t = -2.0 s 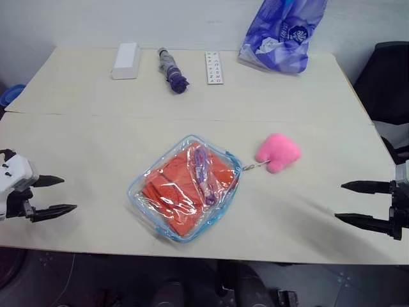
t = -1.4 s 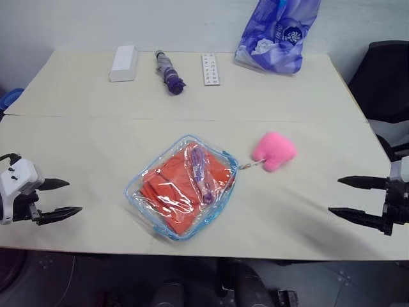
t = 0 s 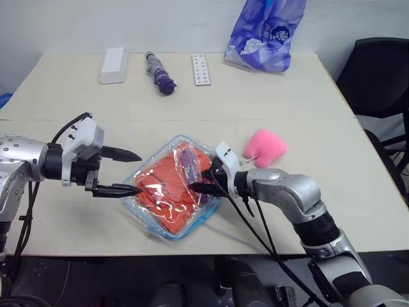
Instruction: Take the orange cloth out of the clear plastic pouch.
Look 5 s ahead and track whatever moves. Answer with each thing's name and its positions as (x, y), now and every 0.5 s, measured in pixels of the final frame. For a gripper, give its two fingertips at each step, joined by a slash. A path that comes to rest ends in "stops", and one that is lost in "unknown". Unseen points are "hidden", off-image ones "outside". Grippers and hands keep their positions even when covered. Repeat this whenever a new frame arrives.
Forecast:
clear plastic pouch with blue trim: (175, 187) (179, 187) (179, 187) (180, 186) (183, 186) (185, 185) (189, 144) (186, 145) stops
orange cloth: (177, 185) (181, 185) (181, 185) (182, 184) (185, 183) (187, 183) (189, 142) (188, 142) (188, 142) (187, 143) (187, 146)
pink plush heart keychain: (267, 148) (272, 148) (269, 149) (271, 150) (273, 150) (274, 151) (275, 151) (273, 150) stops
purple cable in clear wrapper: (192, 173) (212, 160) (314, 187) (338, 196) (343, 198) (353, 200) stops
left gripper: (142, 159)/(143, 191) (160, 154)/(161, 185) (201, 153)/(198, 188) (188, 168)/(182, 203) (159, 191)/(151, 221) (158, 207)/(153, 221) (153, 157)/(153, 159) (154, 159)/(150, 177) (192, 163)/(194, 177) (187, 173)/(188, 178) (169, 173)/(169, 176)
right gripper: (201, 173)/(188, 186) (215, 171)/(213, 173) (311, 193)/(308, 195) (334, 185)/(318, 201) (312, 175)/(304, 210) (281, 189)/(282, 230) (281, 189)/(281, 230) (278, 187)/(277, 228) (278, 180)/(273, 218) (273, 175)/(268, 214) (269, 178)/(265, 217)

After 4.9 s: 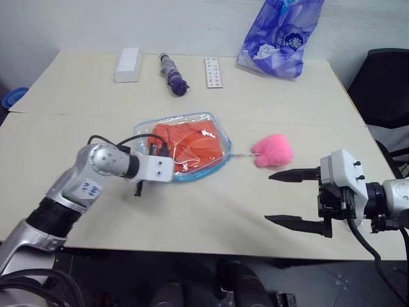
clear plastic pouch with blue trim: (184, 147) (193, 148) (182, 150) (182, 150) (182, 150) (186, 150) (184, 150) (183, 150) (182, 149) (182, 148) (204, 147)
orange cloth: (185, 146) (192, 147) (182, 148) (182, 148) (182, 148) (187, 149) (185, 150) (184, 150) (183, 148) (183, 147) (205, 146)
pink plush heart keychain: (273, 150) (267, 153) (258, 152) (256, 152) (233, 179) (205, 197) (210, 201) (210, 203) (198, 200) (185, 195) (139, 168)
purple cable in clear wrapper: (355, 201) (359, 203) (344, 199) (347, 199) (353, 196) (361, 199) stops
left gripper: (169, 174)/(170, 177) (168, 169)/(166, 173) (154, 162)/(151, 178) (161, 146)/(164, 173) (174, 146)/(178, 173) (189, 159)/(188, 187) (206, 175)/(200, 202) (199, 186)/(197, 200) (184, 191)/(183, 198) (169, 193)/(168, 197) (123, 168)/(123, 171)
right gripper: (268, 177)/(265, 217) (274, 181)/(269, 217) (290, 139)/(267, 153) (268, 147)/(253, 153) (245, 174)/(238, 180) (211, 185)/(207, 201) (216, 162)/(213, 189) (222, 156)/(223, 180) (220, 162)/(222, 175) (218, 169)/(219, 173) (239, 173)/(241, 177)

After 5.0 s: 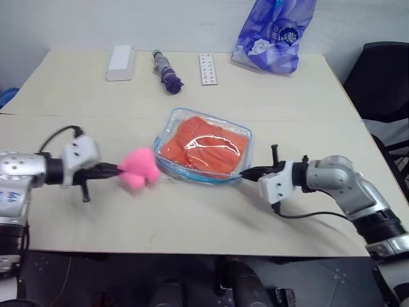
clear plastic pouch with blue trim: (204, 147) (208, 152) (208, 155) (211, 156) (213, 156) (219, 155) (229, 155) (234, 155) (235, 155) (238, 155) (238, 155)
orange cloth: (205, 146) (208, 151) (209, 155) (211, 155) (213, 155) (219, 155) (228, 154) (232, 154) (234, 152) (243, 164) (252, 211)
pink plush heart keychain: (139, 168) (118, 156) (119, 163) (123, 166) (128, 169) (134, 170) (152, 171) (157, 172) (160, 174) (169, 174) (175, 173)
purple cable in clear wrapper: (359, 197) (359, 197) (359, 197) (363, 199) (368, 200) (369, 201) (368, 201) (370, 202) (367, 199) (368, 200) (372, 203)
left gripper: (123, 168)/(123, 171) (102, 159)/(102, 161) (106, 165)/(105, 169) (144, 159)/(141, 174) (182, 153)/(177, 179) (192, 162)/(190, 169) (211, 157)/(211, 161) (219, 160)/(219, 164) (222, 159)/(222, 163) (226, 146)/(228, 150) (216, 147)/(216, 150)
right gripper: (239, 173)/(241, 177) (245, 178)/(247, 182) (249, 178)/(251, 184) (259, 182)/(255, 203) (268, 187)/(258, 221) (263, 189)/(253, 218) (242, 182)/(238, 192) (230, 175)/(225, 182) (229, 172)/(227, 176) (238, 182)/(237, 185) (263, 225)/(268, 230)

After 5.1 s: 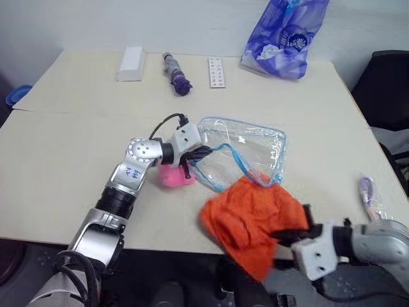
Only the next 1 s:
clear plastic pouch with blue trim: (238, 155) (204, 149) (208, 154)
orange cloth: (253, 222) (291, 206) (286, 166)
pink plush heart keychain: (176, 173) (148, 170) (140, 169)
left gripper: (213, 148)/(213, 151) (180, 152)/(180, 155) (189, 177)/(188, 180)
right gripper: (268, 235)/(275, 241) (311, 213)/(313, 218) (300, 173)/(298, 176)

